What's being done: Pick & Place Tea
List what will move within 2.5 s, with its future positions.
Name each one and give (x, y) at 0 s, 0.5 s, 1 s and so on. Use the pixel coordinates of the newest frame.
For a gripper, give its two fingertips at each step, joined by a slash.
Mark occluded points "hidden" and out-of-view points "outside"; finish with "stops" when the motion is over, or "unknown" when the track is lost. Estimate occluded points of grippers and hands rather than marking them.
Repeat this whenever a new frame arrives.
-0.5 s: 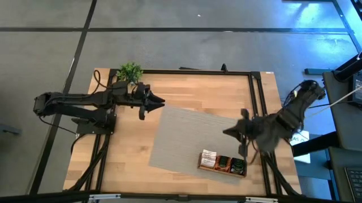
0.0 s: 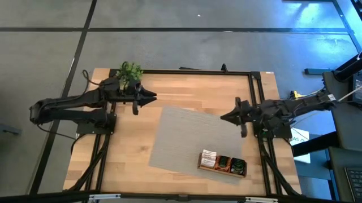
robot's left gripper: (158, 95)/(157, 98) (146, 96)/(146, 99) (144, 98)/(144, 100) (143, 95)/(144, 97) (143, 97)/(144, 100) (143, 97)/(144, 100)
robot's right gripper: (219, 119)/(219, 119) (229, 113)/(229, 113) (230, 110)/(230, 110) (229, 107)/(229, 107) stops

